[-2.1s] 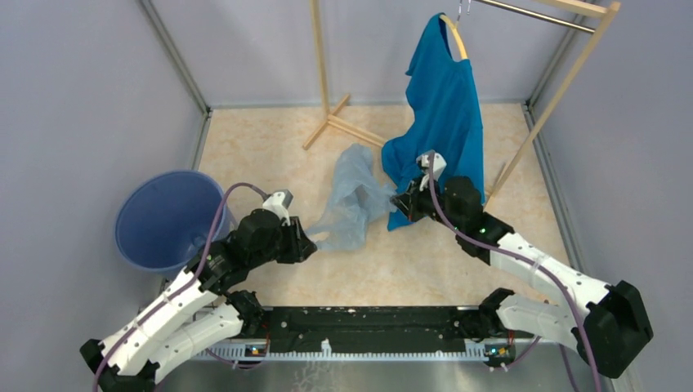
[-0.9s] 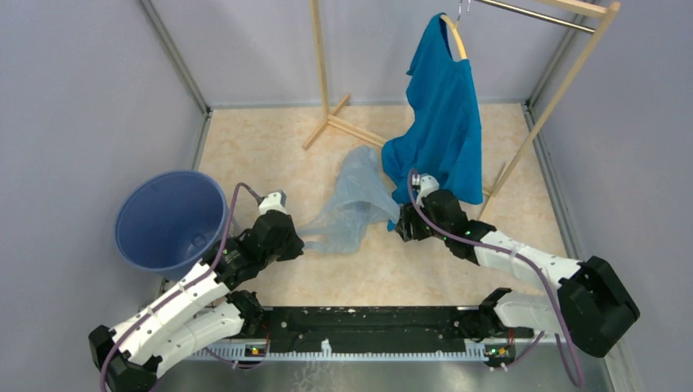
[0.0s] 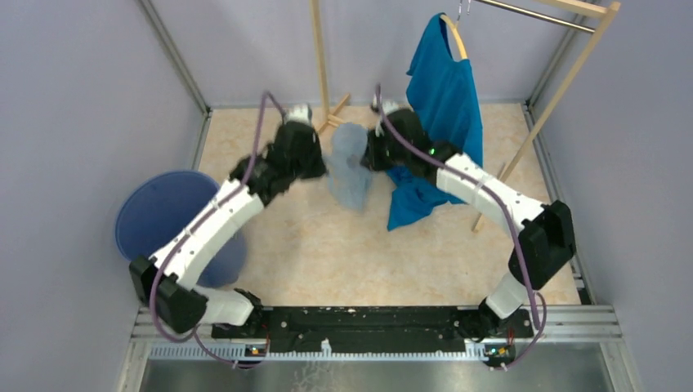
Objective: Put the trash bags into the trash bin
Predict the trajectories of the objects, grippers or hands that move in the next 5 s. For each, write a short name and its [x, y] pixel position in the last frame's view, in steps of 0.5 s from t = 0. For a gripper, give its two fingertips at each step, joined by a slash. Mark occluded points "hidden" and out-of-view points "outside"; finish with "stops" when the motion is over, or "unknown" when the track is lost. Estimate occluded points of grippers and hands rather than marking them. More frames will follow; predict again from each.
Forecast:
light blue plastic trash bag: [349, 166] [349, 72] [336, 174] [345, 101] [344, 109] [343, 175] [342, 204] [333, 212] [332, 206] [353, 204] [393, 206]
robot's left gripper: [323, 166]/[323, 166] [276, 129]/[276, 129] [265, 111]/[265, 111] [288, 225]/[288, 225] [254, 113]/[254, 113] [286, 208]/[286, 208] [324, 179]/[324, 179] [330, 183]/[330, 183] [329, 179]/[330, 179] [256, 184]/[290, 180] [213, 217]/[247, 207]
robot's right gripper: [361, 164]/[361, 164] [388, 120]/[389, 120] [364, 130]/[364, 130] [385, 224]/[385, 224] [405, 110]/[405, 110] [387, 222]/[387, 221] [348, 179]/[348, 179] [333, 201]/[340, 189] [320, 199]/[333, 186] [358, 186]/[358, 186] [392, 189]/[392, 189]

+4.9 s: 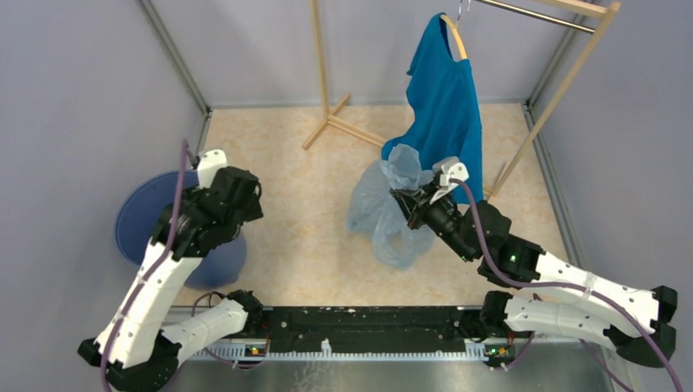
light blue plastic trash bag: [392, 206] [403, 207] [419, 195] [446, 180] [407, 136] [368, 137] [331, 171] [358, 174] [353, 180] [337, 188] [332, 190]
blue trash bin: [177, 225] [196, 224] [253, 204] [317, 205] [322, 205] stops
robot's left gripper: [210, 215]/[246, 204] [237, 210]/[238, 210] [297, 195]/[297, 195] [361, 220]/[365, 222] [327, 201]/[357, 220] [245, 203]/[269, 216] [252, 208]/[276, 220] [286, 183]/[306, 185] [321, 202]/[331, 203] [279, 194]/[313, 199] [308, 202]/[340, 211]
robot's right gripper: [391, 188]/[392, 188] [408, 191]/[408, 191] [443, 173]/[443, 173] [480, 150]/[480, 150] [455, 113]/[455, 113] [362, 104]/[362, 104] [370, 148]/[371, 148] [394, 149]/[394, 149] [376, 150]/[376, 150] [346, 162]/[346, 162] [327, 154]/[327, 154]

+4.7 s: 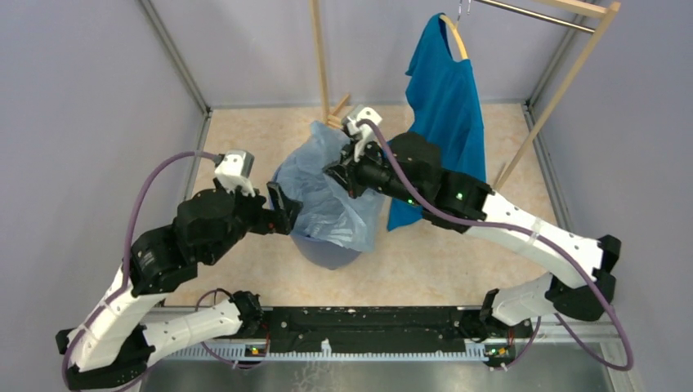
light blue plastic trash bag: [330, 191] [333, 190] [331, 202] [338, 197] [361, 186] [361, 184] [362, 190] [362, 187] stops
blue trash bin: [324, 205] [324, 205] [324, 205] [332, 202] [354, 198] stops
robot's left gripper: [267, 198]/[302, 203] [312, 204]/[344, 214] [264, 210]/[296, 216] [290, 217]/[313, 218] [296, 209]/[329, 216] [301, 169]/[325, 169] [358, 145]/[377, 140] [354, 135]/[364, 131] [337, 136]/[337, 136] [338, 145]/[338, 145] [302, 149]/[302, 149]
robot's right gripper: [324, 167]/[324, 167] [331, 149]/[331, 149] [307, 189]/[307, 189] [327, 177]/[327, 177] [350, 157]/[350, 157] [348, 164]/[348, 164] [350, 172]/[350, 171] [352, 170]/[352, 169] [361, 176]/[375, 167] [363, 166]/[378, 160] [411, 162]/[411, 162]

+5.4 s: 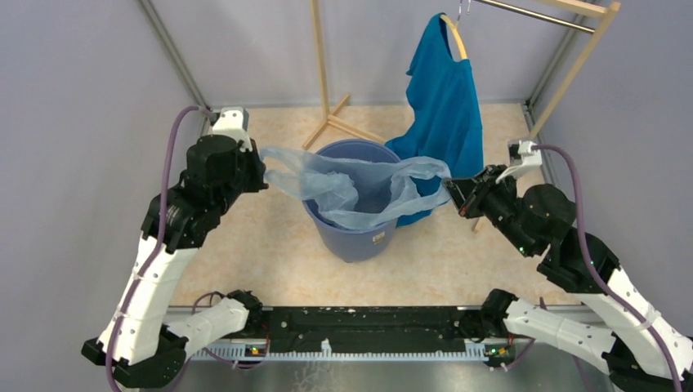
light blue plastic trash bag: [355, 188] [358, 192] [360, 189] [358, 189] [357, 189] [358, 188] [359, 187] [359, 188] [357, 201] stops
robot's left gripper: [262, 166]/[262, 166] [257, 178]/[257, 178] [249, 177]/[249, 177] [263, 187]/[263, 187] [270, 188]/[270, 188] [252, 193]/[283, 190] [279, 207]/[301, 197] [285, 196]/[285, 196] [283, 230]/[283, 230] [293, 222]/[293, 222] [274, 232]/[299, 225]
robot's right gripper: [444, 178]/[444, 178] [460, 186]/[460, 186] [470, 171]/[472, 171] [439, 187]/[463, 187] [409, 201]/[425, 210] [409, 197]/[410, 197] [414, 195]/[415, 195] [417, 203]/[417, 203] [416, 232]/[416, 232] [416, 222]/[417, 222] [425, 232]/[442, 229]

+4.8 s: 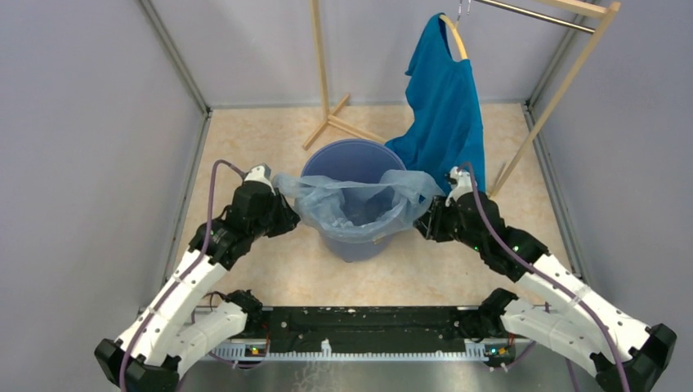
robot's left gripper: [289, 220]/[297, 217] [256, 227]/[284, 228] [265, 176]/[299, 187] [271, 168]/[292, 172] [276, 155]/[288, 155] [275, 152]/[287, 152] [281, 182]/[287, 182] [289, 192]/[292, 192] [270, 197]/[289, 193] [278, 230]/[295, 224] [308, 241]/[308, 241]
robot's right gripper: [415, 221]/[423, 221] [449, 230]/[468, 217] [405, 190]/[428, 167] [406, 165]/[415, 158] [409, 146]/[413, 144] [403, 152]/[403, 152] [398, 159]/[398, 159] [399, 176]/[399, 176] [406, 181]/[415, 179] [416, 201]/[427, 199] [413, 217]/[415, 217]

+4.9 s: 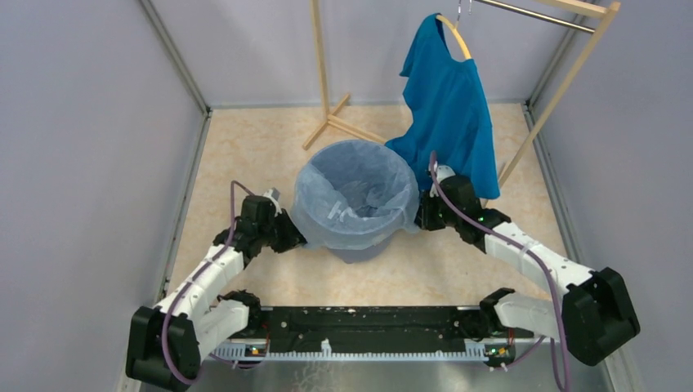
robot's right gripper: [414, 218]/[417, 218] [407, 222]/[412, 221] [428, 199]/[453, 193] [357, 186]/[374, 173] [333, 207]/[339, 202] [343, 196]/[358, 185] [331, 204]/[345, 194] [338, 200]/[354, 188] [337, 213]/[349, 204] [335, 208]/[353, 195] [334, 213]/[351, 201]

